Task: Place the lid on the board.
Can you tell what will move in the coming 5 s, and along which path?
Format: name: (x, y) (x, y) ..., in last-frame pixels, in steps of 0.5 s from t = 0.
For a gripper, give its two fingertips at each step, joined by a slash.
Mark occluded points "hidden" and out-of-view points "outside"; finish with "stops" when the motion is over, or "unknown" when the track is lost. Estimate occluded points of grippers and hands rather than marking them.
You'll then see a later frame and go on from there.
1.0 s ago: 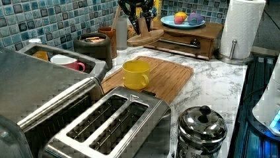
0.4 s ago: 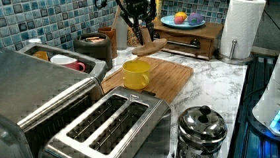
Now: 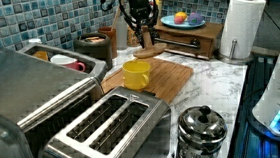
round wooden lid with handle: (150, 47) (157, 49) (160, 52) (160, 56) (161, 52) (163, 59) (164, 63) stops
black robot gripper: (143, 48)/(154, 45) (151, 49)/(161, 47) (155, 51)/(164, 50) (155, 55)/(164, 54) (155, 51)/(165, 50) (157, 57)/(167, 55) (157, 59)/(170, 56) (153, 60)/(172, 55) (152, 60)/(172, 54) stops

